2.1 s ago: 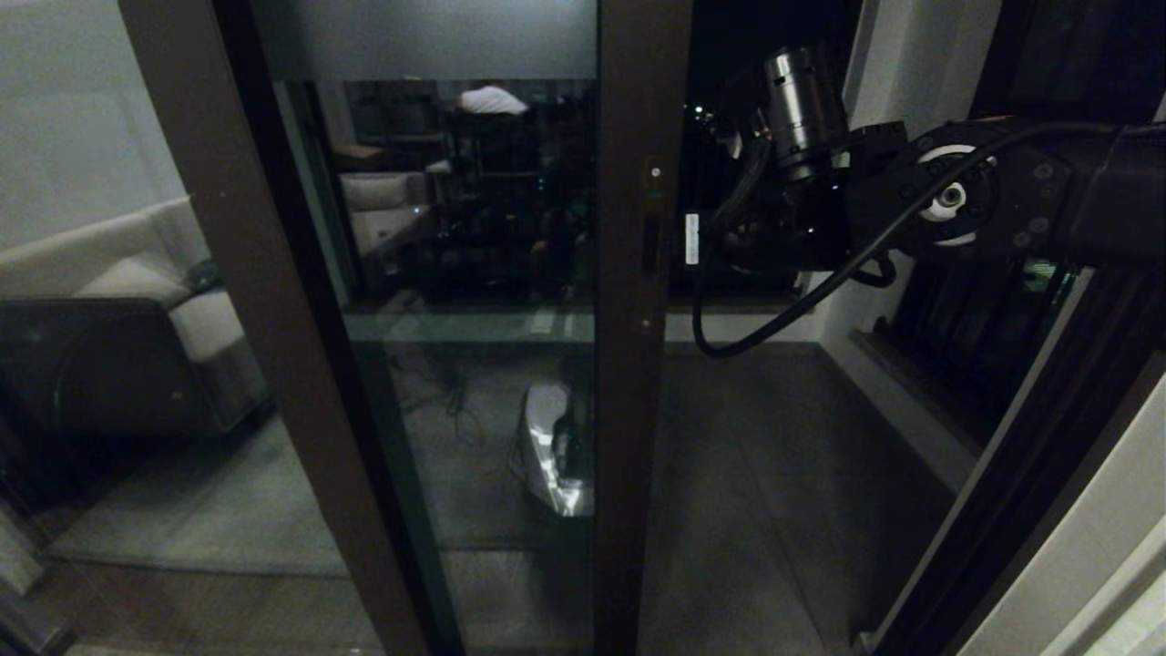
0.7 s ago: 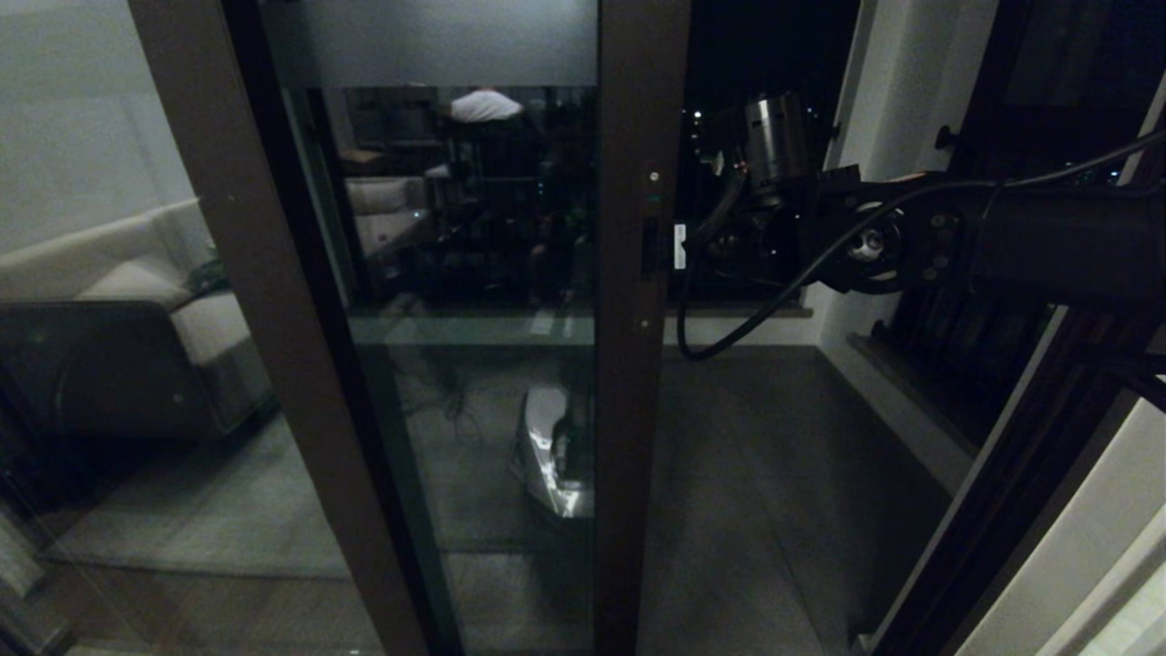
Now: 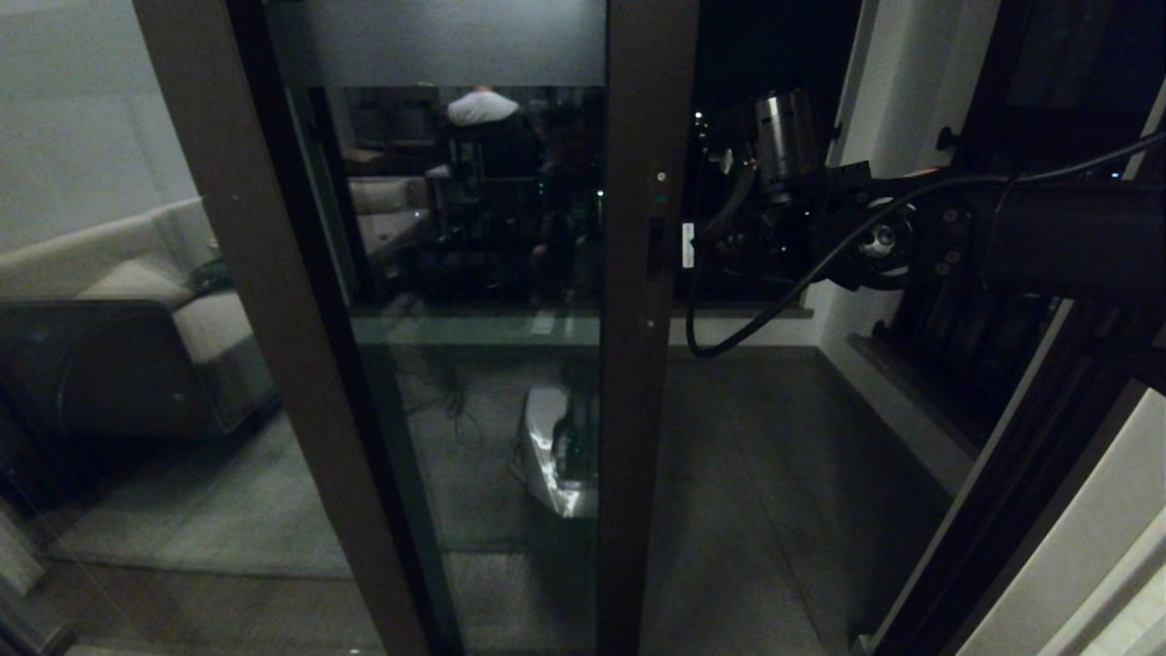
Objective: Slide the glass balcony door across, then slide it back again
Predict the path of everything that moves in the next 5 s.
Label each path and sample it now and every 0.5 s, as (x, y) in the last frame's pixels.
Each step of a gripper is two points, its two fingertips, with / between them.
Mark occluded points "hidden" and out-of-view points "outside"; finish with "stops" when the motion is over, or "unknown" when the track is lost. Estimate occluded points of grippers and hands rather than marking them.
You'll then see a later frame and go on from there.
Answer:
dark-framed sliding glass door: (288, 323) (305, 323) (337, 323) (371, 323) (407, 323) (443, 323) (474, 320) (491, 319) (508, 319) (532, 319) (556, 319)
robot's right gripper: (717, 227)/(720, 227) (735, 227)/(738, 227) (771, 231)/(774, 231) (820, 232)/(823, 232) (858, 233)/(861, 233) (898, 238)/(901, 238) (917, 242)/(920, 243) (957, 238)/(961, 238) (976, 236)/(980, 237) (998, 239)/(1002, 239) (1027, 240)/(1031, 241)

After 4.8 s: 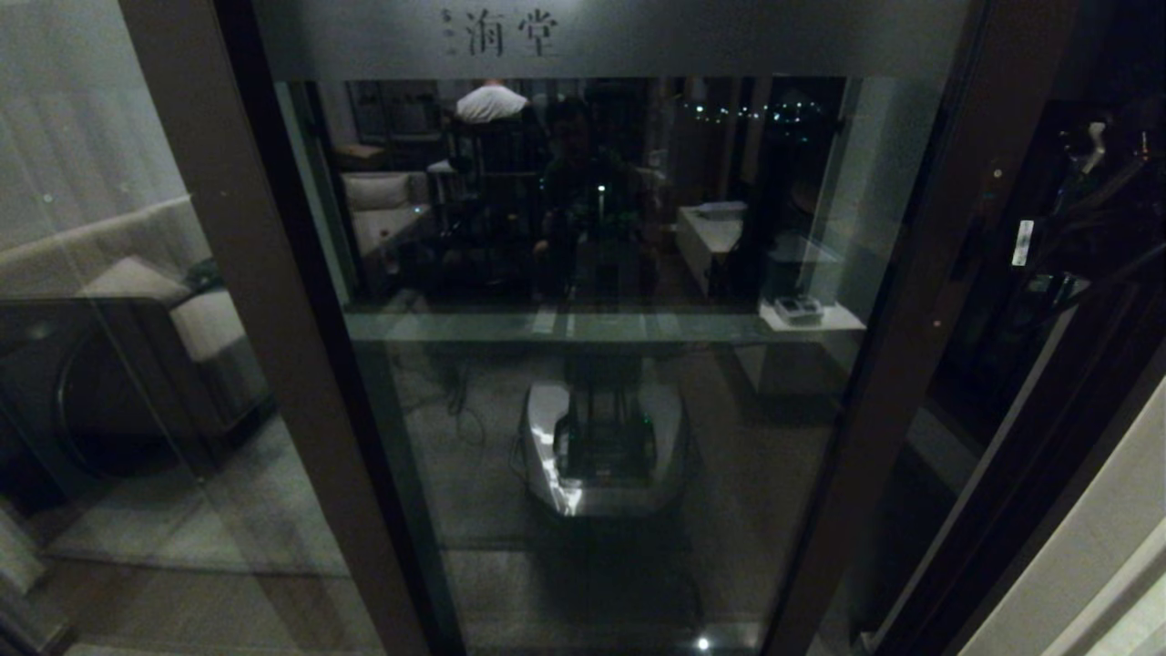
dark-framed sliding glass door: (547, 319) (570, 319) (604, 319) (637, 319) (648, 319) stops
robot's right gripper: (1016, 240)/(1019, 240) (1045, 241)/(1049, 241) (1077, 242)/(1081, 242) (1100, 247)/(1104, 247) (1113, 243)/(1117, 244) (1126, 239)/(1130, 239) outside (1144, 220)/(1149, 220) (1104, 241)/(1109, 241) (1028, 246)/(1032, 246) (1005, 255)/(1008, 255)

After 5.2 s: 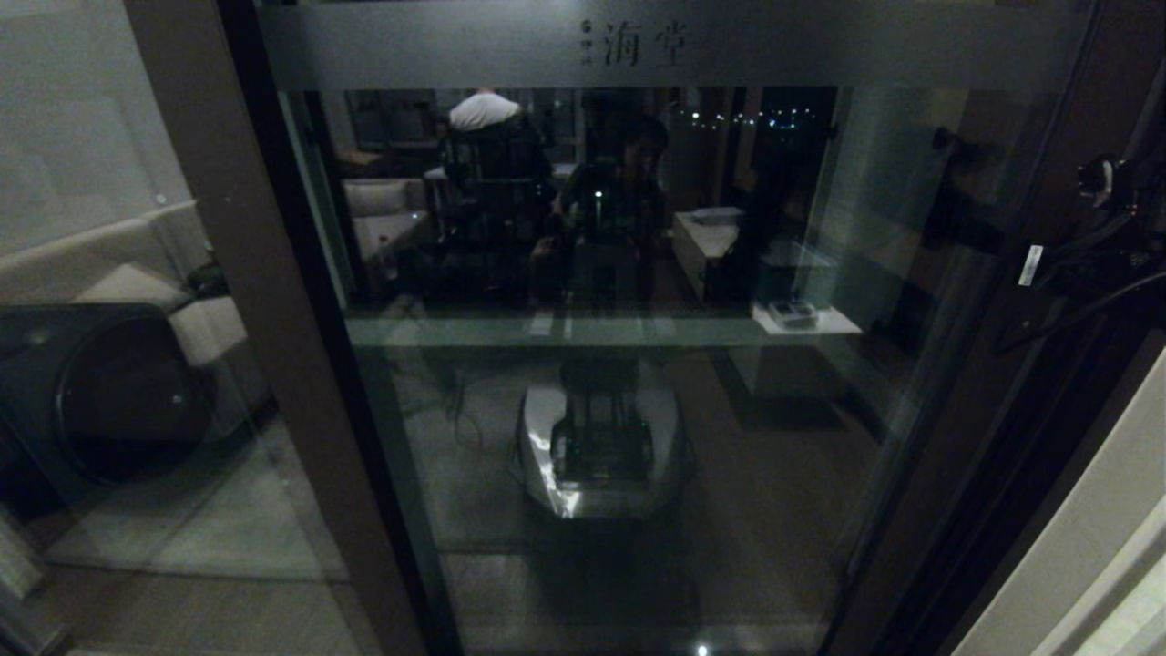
dark-framed sliding glass door: (650, 323) (653, 323) (657, 324) (660, 324) (674, 321) (681, 322) (691, 323) (707, 322) (716, 320) stops
robot's right gripper: (1004, 254)/(1007, 254) (999, 259)/(1003, 259) (1003, 261)/(1006, 261) (1008, 263)/(1011, 264) (1019, 264)/(1023, 265) (1034, 264)/(1038, 264) (1044, 263)/(1047, 264) (1053, 261)/(1056, 261) (1055, 261)/(1058, 262) (1082, 246)/(1085, 247) (1132, 212)/(1136, 212)

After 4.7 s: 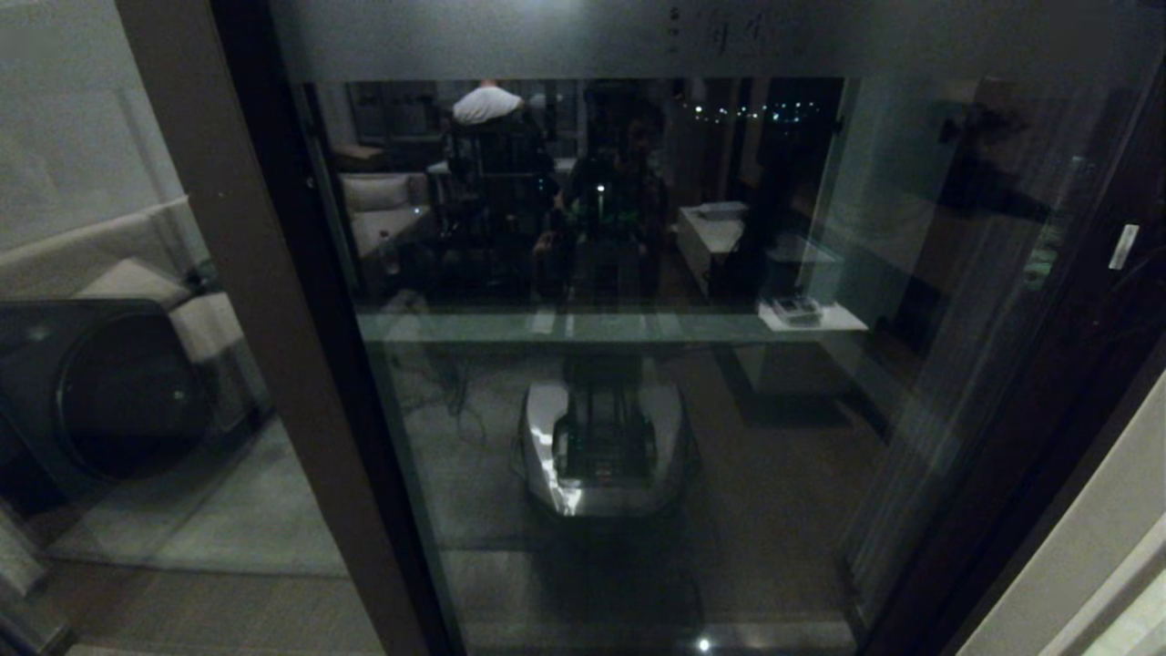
robot's right gripper: (1109, 228)/(1113, 229) (1140, 212)/(1145, 212) outside outside (1131, 212)/(1135, 213) (1132, 238)/(1135, 239) (1106, 251)/(1109, 252) (1073, 242)/(1076, 243) (1065, 245)/(1068, 245) (1058, 242)/(1061, 243) (1050, 240)/(1052, 241)

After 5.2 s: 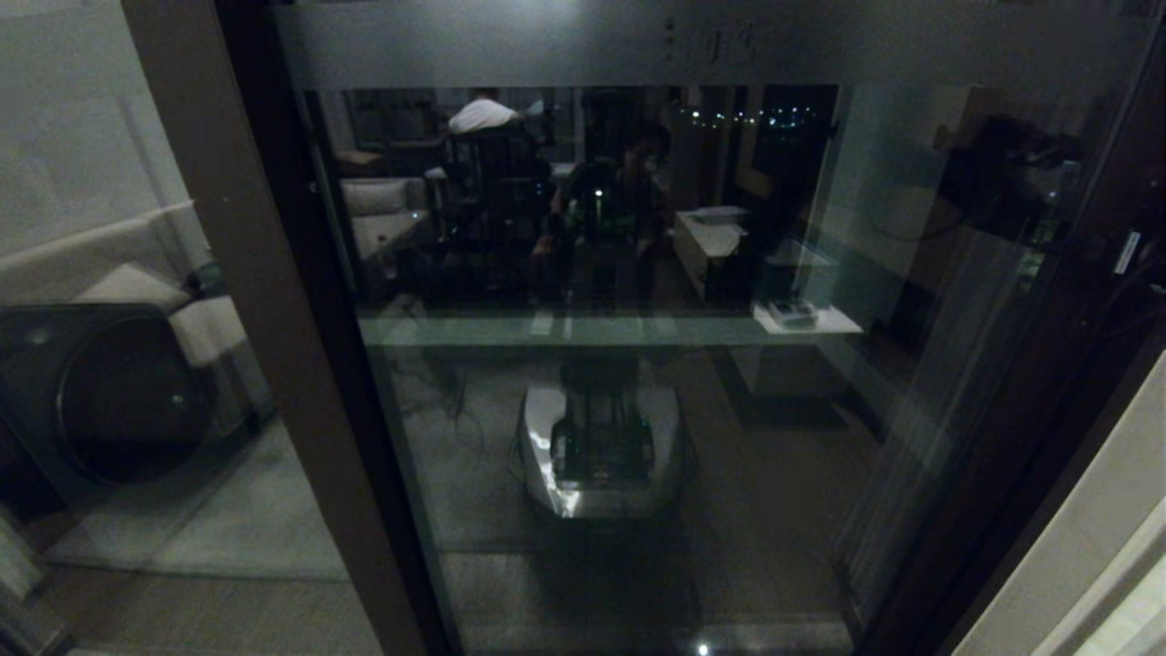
dark-framed sliding glass door: (714, 323) (711, 323) (706, 322) (697, 321) (678, 321) (664, 320) (648, 319) (625, 319) (608, 319) stops
robot's right gripper: (1035, 242)/(1038, 242) (1008, 248)/(1010, 248) (1004, 248)/(1007, 248) (995, 248)/(997, 249) (986, 249)/(989, 249) (973, 248)/(975, 248) (958, 249)/(960, 249) (951, 250)/(953, 250) (925, 257)/(927, 257) (919, 256)/(921, 257) (1003, 221)/(1006, 222)

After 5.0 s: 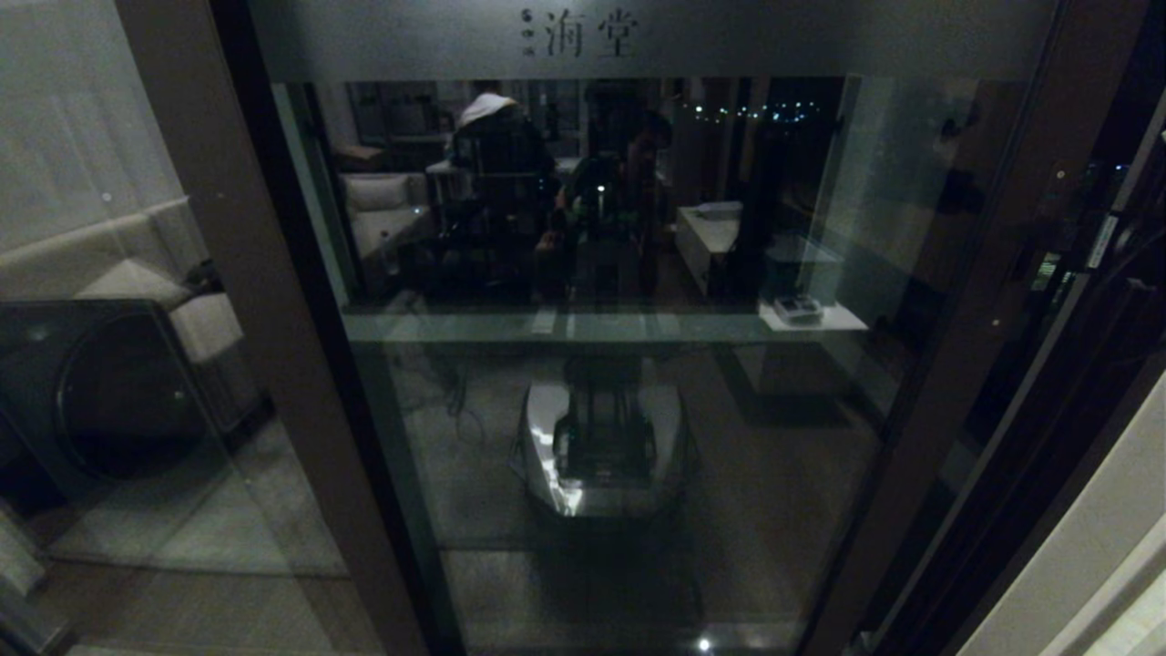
dark-framed sliding glass door: (607, 319) (607, 319) (607, 319) (607, 319) (604, 319) (597, 319) (575, 319) (550, 319) (528, 319) stops
robot's right gripper: (1003, 221)/(1006, 222) (1122, 169)/(1125, 169) (1101, 190)/(1104, 191) (1031, 221)/(1033, 222) (983, 236)/(986, 237) (953, 244)/(956, 244) (939, 242)/(941, 243) (937, 236)/(939, 236) (949, 180)/(951, 180) (949, 167)/(952, 167) (933, 162)/(936, 162)

